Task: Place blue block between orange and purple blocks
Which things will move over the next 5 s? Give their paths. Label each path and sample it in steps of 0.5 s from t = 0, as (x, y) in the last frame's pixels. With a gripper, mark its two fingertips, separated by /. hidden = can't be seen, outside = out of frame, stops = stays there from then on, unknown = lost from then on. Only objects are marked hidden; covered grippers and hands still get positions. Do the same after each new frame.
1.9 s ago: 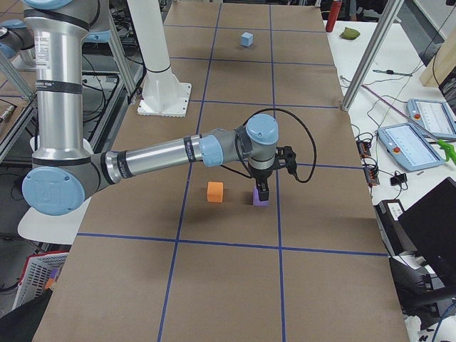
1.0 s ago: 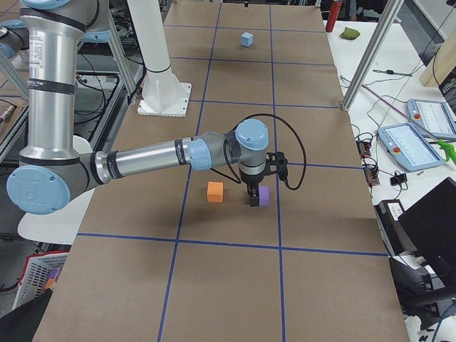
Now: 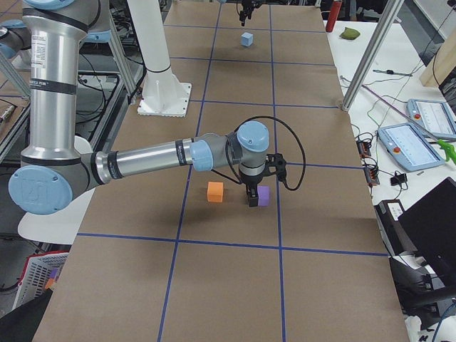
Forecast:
light blue block: (247, 39) (247, 39) (247, 39) (247, 40) (248, 41) (248, 41) (248, 41) (247, 41) (247, 46) (250, 58) (247, 85)
robot's left gripper: (247, 21)/(241, 27) (245, 31)/(239, 37) (246, 35)/(240, 41) (247, 35)/(241, 41) (250, 34)/(242, 40) (250, 35)/(243, 41) (250, 36)/(243, 43) (247, 40)/(242, 44) (246, 43)/(244, 46) (249, 57)/(248, 60) (243, 85)/(244, 89)

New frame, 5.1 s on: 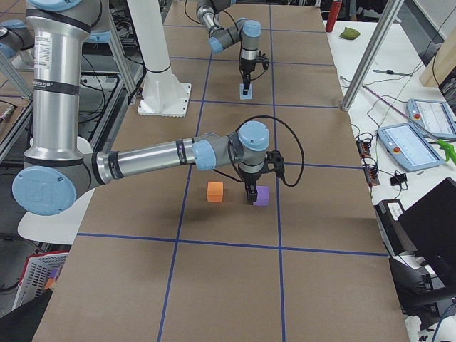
light blue block: (246, 91) (243, 102) (241, 112) (239, 122) stops
robot's left gripper: (243, 91)/(244, 96) (239, 113)/(240, 120) (236, 119)/(236, 127) (240, 111)/(240, 122) (247, 79)/(248, 89) (250, 51)/(249, 59) (250, 41)/(249, 49) stops
robot's right gripper: (246, 177)/(250, 199) (245, 176)/(250, 198) (245, 174)/(251, 195) (245, 172)/(251, 193) (246, 156)/(249, 176) (246, 130)/(246, 147) (235, 114)/(235, 129) (231, 113)/(233, 126) (232, 115)/(235, 128) (234, 117)/(239, 129) (236, 119)/(240, 131)

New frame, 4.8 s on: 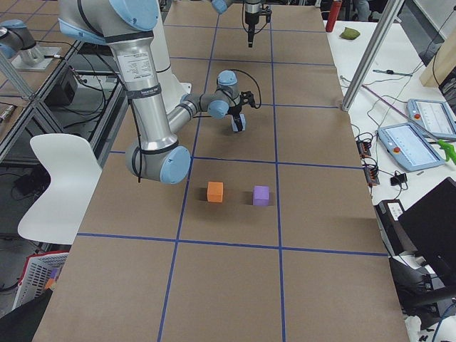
light blue block: (239, 123) (242, 129) (244, 138) (233, 174) (235, 184) (238, 187) (240, 190) stops
robot's left gripper: (250, 40)/(249, 48) (250, 40)/(249, 48) (254, 33)/(252, 41) (259, 18)/(256, 25) (261, 11)/(258, 18) stops
robot's right gripper: (235, 119)/(240, 131) (240, 120)/(243, 129) (244, 134)/(247, 144) (235, 170)/(236, 181) (236, 181)/(237, 192) (241, 183)/(241, 195) (243, 187)/(243, 198) (244, 188)/(243, 199) (243, 187)/(242, 199) (242, 182)/(242, 199) (245, 175)/(244, 194)

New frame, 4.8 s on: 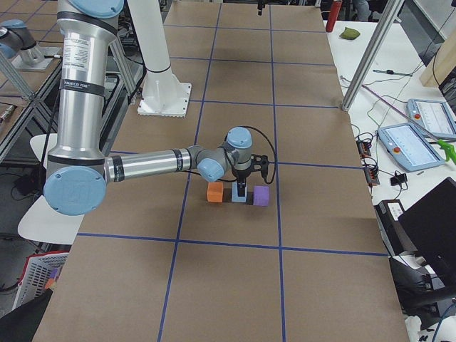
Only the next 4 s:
robot's left gripper: (261, 10)/(257, 16) (262, 7)/(259, 13) outside/(262, 4) stops
robot's right gripper: (243, 178)/(242, 196) (253, 176)/(253, 197) (259, 186)/(262, 209) (258, 188)/(261, 211) (256, 189)/(260, 212) (255, 189)/(258, 212) (252, 192)/(255, 215) stops

